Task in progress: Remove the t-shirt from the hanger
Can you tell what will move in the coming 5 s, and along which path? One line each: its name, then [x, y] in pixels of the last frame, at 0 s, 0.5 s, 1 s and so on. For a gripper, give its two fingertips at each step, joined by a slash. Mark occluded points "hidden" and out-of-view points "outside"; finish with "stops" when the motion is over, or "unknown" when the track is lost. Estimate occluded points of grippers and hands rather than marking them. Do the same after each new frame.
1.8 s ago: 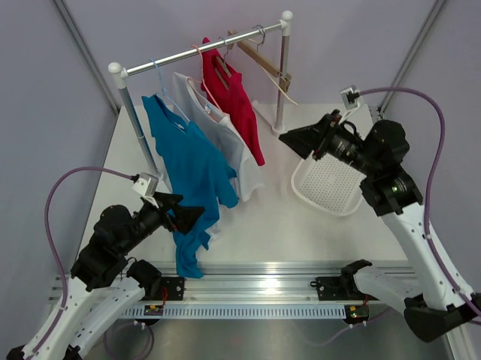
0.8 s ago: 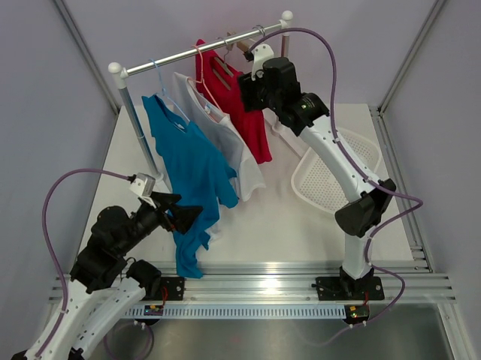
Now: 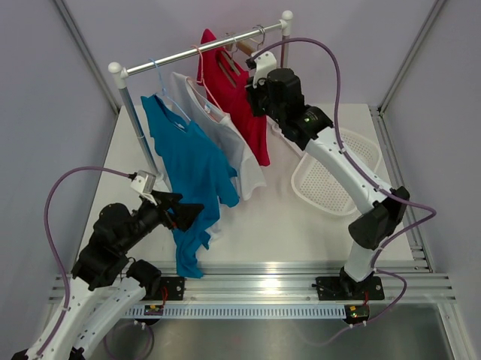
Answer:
red t-shirt: [234, 100] [244, 112] [257, 138] [269, 162] [272, 167] [271, 169] [264, 160] [260, 154] [254, 143] [247, 136] [248, 148]
grey hanger: [228, 66] [243, 81] [257, 109] [270, 131] [274, 132] [273, 136] [265, 131] [260, 128] [252, 109] [238, 100] [227, 118]
robot's left gripper: [183, 195]/[203, 204] [195, 174]/[211, 181] [237, 146]/[250, 147] [267, 146]/[278, 145] [279, 143]/[289, 142] [282, 142]/[291, 142] [284, 140]/[285, 139] [276, 135]/[277, 134] [264, 114]/[265, 113] [260, 95]/[261, 95] [220, 123]/[221, 123]
robot's right gripper: [249, 97]/[250, 96] [256, 115]/[257, 114] [269, 144]/[270, 144] [284, 169]/[285, 169] [288, 172]/[289, 172] [285, 175]/[286, 175] [276, 188]/[296, 181] [269, 217]/[283, 208] [268, 225]/[268, 225] [289, 215]/[289, 215] [304, 211]/[304, 211]

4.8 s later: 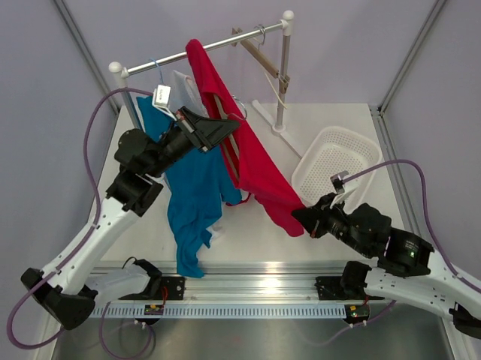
red t-shirt: [247, 146] [252, 152] [254, 142] [256, 136] [262, 139] [270, 157] [268, 194] [268, 197] [268, 199] [279, 195] [289, 179]
grey hanger: [225, 119] [231, 118] [247, 121] [259, 123] [264, 128] [270, 154] [263, 194] [262, 199] [262, 201] [261, 210] [259, 223]
robot's left gripper: [236, 120]/[236, 120] [239, 120]/[240, 120] [270, 127]/[270, 127] [274, 130]/[273, 130] [280, 127]/[280, 127] [284, 159]/[283, 159] [275, 201]/[275, 201] [274, 208]/[274, 209] [273, 210]/[273, 211] [271, 220]/[271, 221] [267, 243]/[267, 244]
robot's right gripper: [294, 211]/[294, 211] [312, 215]/[312, 215] [290, 217]/[313, 208] [261, 211]/[276, 198] [278, 216]/[278, 216] [282, 204]/[286, 203] [295, 194]/[310, 184] [272, 186]/[284, 178] [279, 179]/[279, 179] [309, 148]/[309, 148] [302, 120]/[302, 120]

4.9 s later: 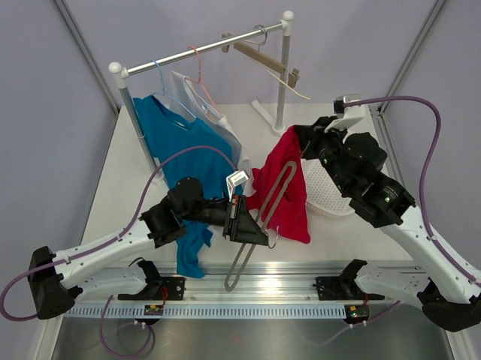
red t-shirt: [283, 187] [331, 122] [346, 125] [363, 101] [342, 144] [326, 175] [326, 180] stops
grey hanger: [262, 225] [234, 211] [239, 210] [244, 207] [243, 196] [250, 177] [262, 142] [266, 119] [262, 118] [253, 117] [245, 108]
robot's left gripper: [269, 241]/[269, 242] [244, 237]/[243, 240] [245, 233]/[244, 235] [254, 228]/[254, 230] [253, 220]/[253, 222] [263, 194]/[264, 195] [280, 145]/[280, 144] [284, 117]/[285, 116] [287, 116]/[288, 116] [262, 125]/[271, 120] [197, 152]/[209, 164]
robot's right gripper: [298, 126]/[298, 126] [387, 47]/[387, 47] outside outside [385, 56]/[385, 56] [346, 155]/[347, 155] [324, 152]/[349, 157] [302, 179]/[315, 167] [278, 182]/[286, 175] [290, 170]/[291, 170] [291, 166]/[292, 166]

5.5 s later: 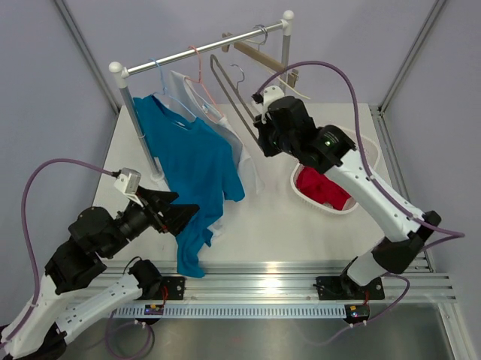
grey hanger: [237, 100] [239, 78] [242, 65] [241, 58] [242, 58] [245, 69] [242, 60] [247, 69] [243, 72] stops
white t-shirt: [219, 144] [219, 144] [219, 144] [219, 144] [219, 144] [219, 144] [219, 144] [219, 143] [227, 136] [240, 162] [251, 181]
pink hanger: [206, 95] [206, 95] [206, 95] [206, 95] [206, 95] [206, 95] [206, 95] [206, 94] [216, 86] [226, 125] [244, 138]
robot's left gripper: [178, 194]/[198, 205] [171, 202]/[193, 212] [174, 202]/[196, 212] [173, 202]/[195, 211] [171, 200]/[194, 209] [169, 200]/[193, 208] [169, 199]/[193, 207] [173, 199]/[196, 207] [193, 183]/[213, 191] [225, 154]/[236, 154] [258, 145]/[272, 143]
robot's right gripper: [261, 142]/[262, 141] [257, 116]/[257, 116] [261, 117]/[262, 116] [252, 104]/[253, 104] [254, 107]/[255, 107] [252, 126]/[276, 120] [231, 135]/[243, 130] [229, 136]/[229, 136] [243, 131]/[243, 131] [254, 169]/[254, 169] [274, 181]/[274, 181]

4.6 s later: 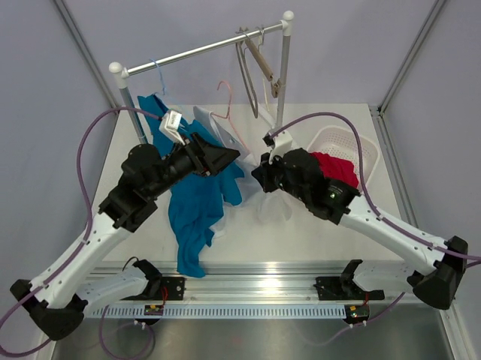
white t-shirt: [242, 166] [253, 184] [248, 174] [230, 162] [230, 150] [233, 149] [228, 146] [242, 153] [246, 158] [243, 160] [245, 156]
pink hanger: [227, 130] [246, 139] [246, 138] [223, 128] [218, 104] [228, 118] [232, 136] [254, 146] [256, 148] [252, 148] [255, 145]
robot's left gripper: [227, 151]/[238, 151] [261, 145]/[275, 143] [273, 147]/[274, 147] [248, 143]/[248, 143] [235, 96]/[235, 96] [248, 117]/[248, 117] [252, 143]/[252, 143] [273, 154]/[273, 154] [276, 158]/[276, 158] stops
robot's right gripper: [255, 171]/[255, 171] [275, 183]/[275, 183] [267, 202]/[287, 191] [271, 225]/[271, 225] [270, 249]/[270, 249] [273, 234]/[273, 234] [271, 219]/[289, 204] [257, 198]/[274, 184] [267, 186]/[273, 183] [272, 183]/[272, 183] [269, 182]/[269, 182]

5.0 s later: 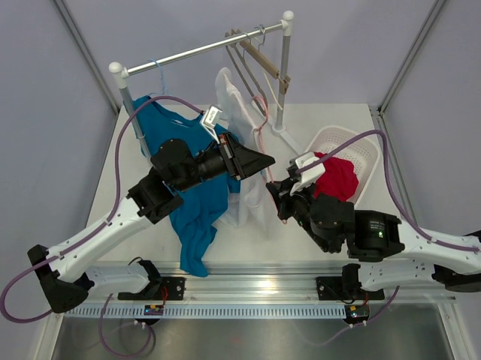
white t-shirt: [245, 156] [241, 158] [242, 179] [238, 201] [238, 203] [240, 204] [241, 204] [243, 202] [257, 184] [252, 186] [247, 189]
pink hanger: [255, 145] [249, 152] [240, 176] [229, 200] [230, 201] [233, 202] [233, 202] [235, 203] [236, 212] [223, 216] [210, 219]
robot's left gripper: [273, 159]/[274, 159] [275, 163]/[275, 163] [249, 203]/[249, 203] [234, 236]/[234, 236] [235, 236]/[235, 236] [237, 236]/[237, 236] [239, 235]/[239, 235] [241, 235]/[241, 235] [237, 242]/[237, 242] [222, 248]/[222, 249] [204, 258]/[204, 258]
robot's right gripper: [269, 182]/[269, 182] [255, 194]/[273, 183] [267, 181]/[281, 170] [238, 169]/[253, 156] [231, 187]/[242, 174] [237, 176]/[237, 176] [246, 210]/[254, 189] [234, 191]/[235, 190] [264, 148]/[264, 148] [263, 134]/[263, 134] [262, 121]/[262, 121]

